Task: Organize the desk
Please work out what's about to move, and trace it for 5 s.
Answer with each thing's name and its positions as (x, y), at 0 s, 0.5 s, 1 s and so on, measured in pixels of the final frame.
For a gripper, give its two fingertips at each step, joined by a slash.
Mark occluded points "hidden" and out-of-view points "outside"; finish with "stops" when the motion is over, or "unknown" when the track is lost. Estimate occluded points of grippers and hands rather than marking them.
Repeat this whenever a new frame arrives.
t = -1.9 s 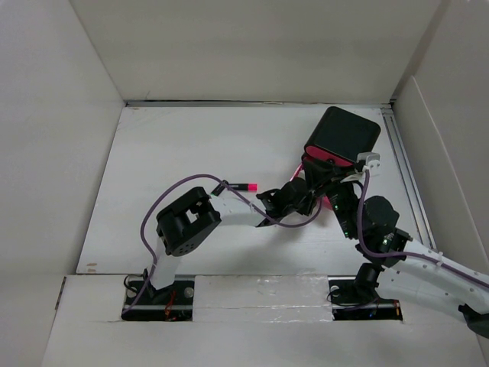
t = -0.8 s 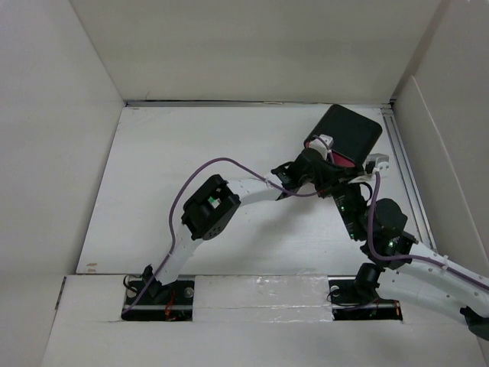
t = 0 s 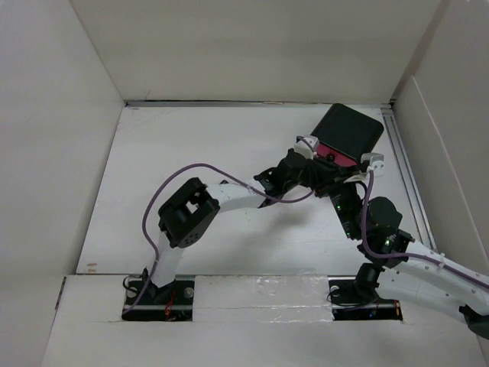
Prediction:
robot's left gripper: (309, 168)/(325, 174) (311, 174)/(319, 177) (318, 172)/(327, 176) (315, 174)/(325, 178) (320, 176)/(324, 178) (313, 184)/(317, 186) (301, 196)/(305, 198) (285, 192)/(301, 199) (242, 178)/(256, 176) (224, 188)/(238, 183) (235, 185)/(249, 180)

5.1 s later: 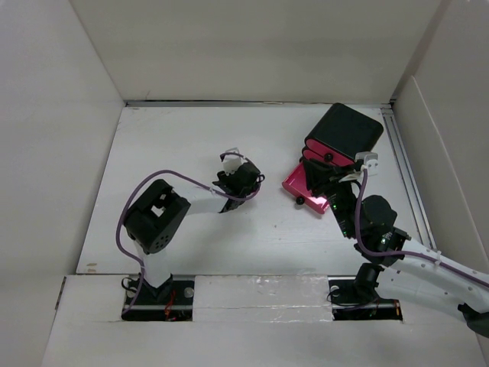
pink-capped black highlighter: hidden hidden (251, 179) (262, 177) (299, 171) (309, 187) (314, 196) stops
green-capped black highlighter: hidden hidden hidden hidden hidden hidden hidden hidden (219, 192) (243, 189) (281, 185)
robot's left gripper: (236, 186)/(249, 181) (245, 180)/(252, 178) (249, 178)/(250, 177) (256, 172)/(257, 172) (299, 166)/(300, 166) (295, 175)/(305, 175) (210, 181)/(229, 176) (202, 189)/(220, 185) (216, 189)/(224, 189) (235, 190)/(238, 190) (301, 175)/(304, 175)

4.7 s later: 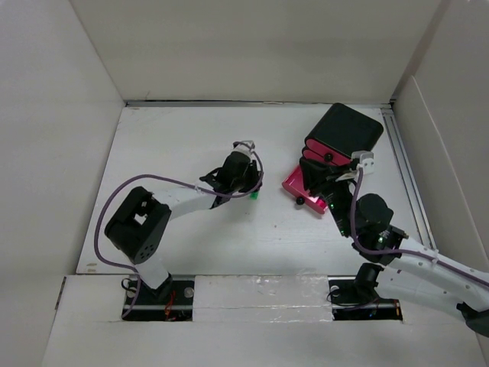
pink bottom drawer: (312, 186) (312, 186) (312, 186) (312, 186) (312, 186) hidden hidden hidden hidden (337, 151) hidden
green-capped black highlighter: (255, 186) (304, 185) (307, 190) (307, 190) (307, 190) hidden hidden hidden hidden hidden hidden
robot's left gripper: (257, 183)/(260, 183) (300, 182)/(312, 183) (289, 189)/(291, 190) (294, 208)/(295, 208) (297, 201)/(303, 203) (303, 196)/(307, 197) (315, 182)/(319, 183) (321, 175)/(326, 175) (314, 174)/(326, 173) (309, 178)/(319, 176) (324, 171)/(324, 171)

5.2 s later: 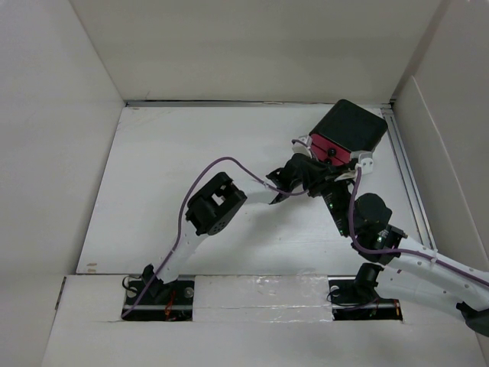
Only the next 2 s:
robot's left gripper: (327, 170)/(327, 170) (326, 173)/(326, 173) (328, 170)/(328, 170) (328, 168)/(328, 168) (307, 173)/(320, 172)

